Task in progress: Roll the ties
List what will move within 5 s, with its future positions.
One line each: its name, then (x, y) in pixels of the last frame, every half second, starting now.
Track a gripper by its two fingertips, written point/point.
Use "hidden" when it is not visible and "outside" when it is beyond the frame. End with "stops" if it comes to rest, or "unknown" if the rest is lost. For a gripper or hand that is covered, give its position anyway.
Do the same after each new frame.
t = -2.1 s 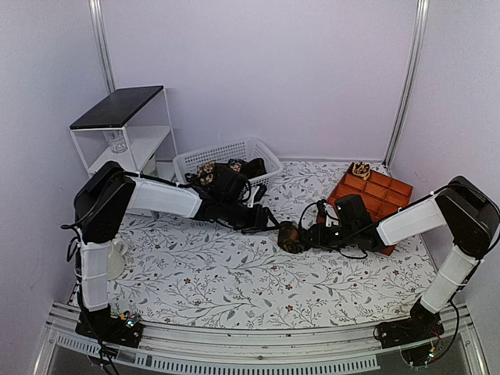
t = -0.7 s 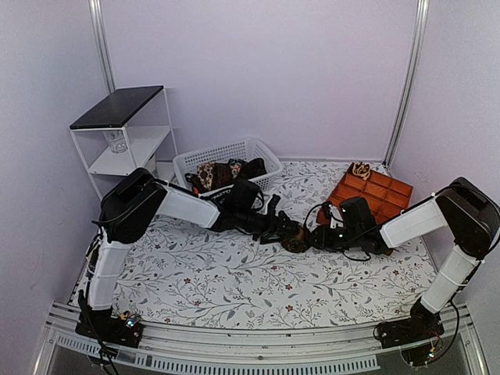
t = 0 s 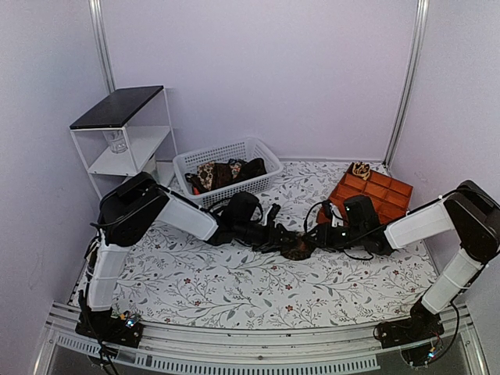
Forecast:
dark brown patterned rolled tie: (297, 246) (296, 253) (295, 259) (291, 264) (285, 268) (281, 274) (285, 281) (288, 286) (289, 292) (287, 295) (283, 297)
robot's left gripper: (287, 247)/(295, 243) (287, 250)/(291, 248) (284, 259)/(288, 259) (283, 261)/(289, 261) (275, 268)/(284, 266) (275, 273)/(280, 275) (284, 281)/(289, 289) (285, 288)/(289, 298) (287, 293)/(291, 303) (281, 294)/(286, 309) (278, 294)/(284, 310)
robot's right gripper: (302, 239)/(309, 241) (304, 238)/(314, 242) (311, 261)/(320, 264) (294, 270)/(303, 274) (286, 278)/(293, 279) (280, 284)/(286, 283) (283, 290)/(291, 286) (286, 299)/(297, 291) (296, 300)/(308, 289) (295, 295)/(301, 269) (292, 313)/(287, 281)

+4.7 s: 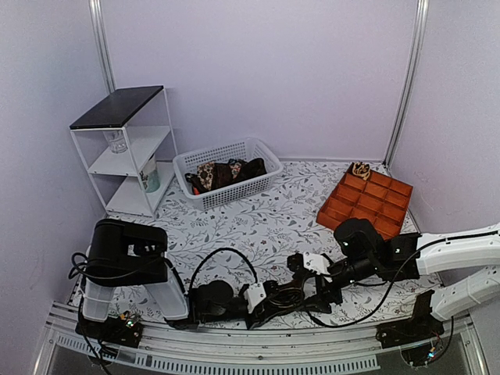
dark brown patterned rolled tie: (286, 296) (281, 297) (279, 296) (276, 294) (275, 293) (274, 292) (268, 289) (263, 287) (267, 280) (282, 260) (298, 239)
robot's left gripper: (280, 295)/(285, 310) (276, 294)/(282, 309) (275, 293)/(280, 308) (272, 291)/(278, 306) (269, 289)/(276, 303) (269, 289)/(276, 303) (258, 287)/(267, 302) (257, 288)/(266, 300) (241, 280)/(260, 307) (235, 268)/(257, 291) (229, 254)/(253, 275)
robot's right gripper: (294, 309)/(293, 278) (289, 310)/(284, 278) (283, 306)/(277, 272) (282, 308)/(275, 278) (281, 306)/(275, 277) (281, 304)/(275, 278) (274, 295)/(272, 273) (270, 297)/(268, 275) (274, 288)/(275, 271) (294, 267)/(298, 252) (302, 256)/(307, 242)

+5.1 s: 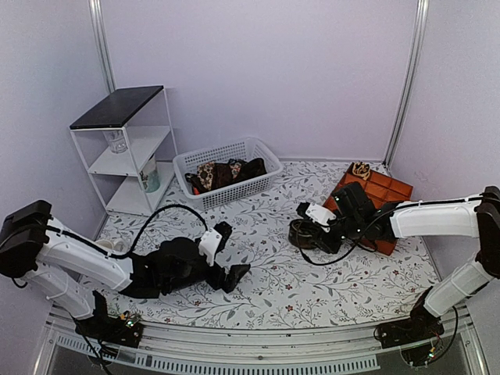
dark brown patterned rolled tie: (302, 234) (329, 197) (329, 195) (332, 197) (336, 202) (338, 206) (340, 208) (339, 207) (337, 203) stops
robot's left gripper: (224, 246)/(249, 266) (221, 244)/(246, 261) (220, 245)/(245, 263) (222, 243)/(247, 261) (221, 239)/(246, 257) (215, 241)/(240, 258) (212, 241)/(236, 259) (207, 241)/(232, 257) (204, 239)/(230, 255) stops
robot's right gripper: (309, 242)/(316, 229) (332, 206)/(343, 198) (327, 201)/(340, 198) (331, 205)/(344, 203) (336, 212)/(349, 211) (340, 212)/(353, 211) (340, 216)/(353, 214) (340, 216)/(352, 213) (336, 215)/(348, 210) stops

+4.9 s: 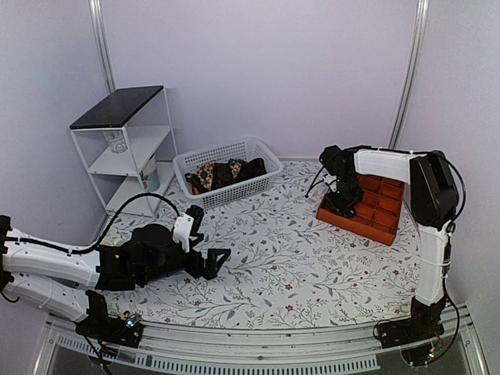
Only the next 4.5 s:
robot's left gripper: (203, 237)/(229, 251) (199, 234)/(226, 248) (198, 233)/(225, 247) (198, 233)/(226, 247) (202, 233)/(229, 247) (208, 235)/(235, 250) (214, 232)/(241, 246) (204, 208)/(232, 211) (160, 158)/(190, 155) (151, 178)/(178, 176)
robot's right gripper: (337, 217)/(347, 211) (338, 219)/(348, 211) (337, 217)/(350, 207) (329, 218)/(345, 210) (324, 218)/(343, 212) (322, 225)/(345, 218) (330, 200)/(356, 195) (332, 179)/(360, 182) (364, 165)/(388, 177) (375, 167)/(395, 183)

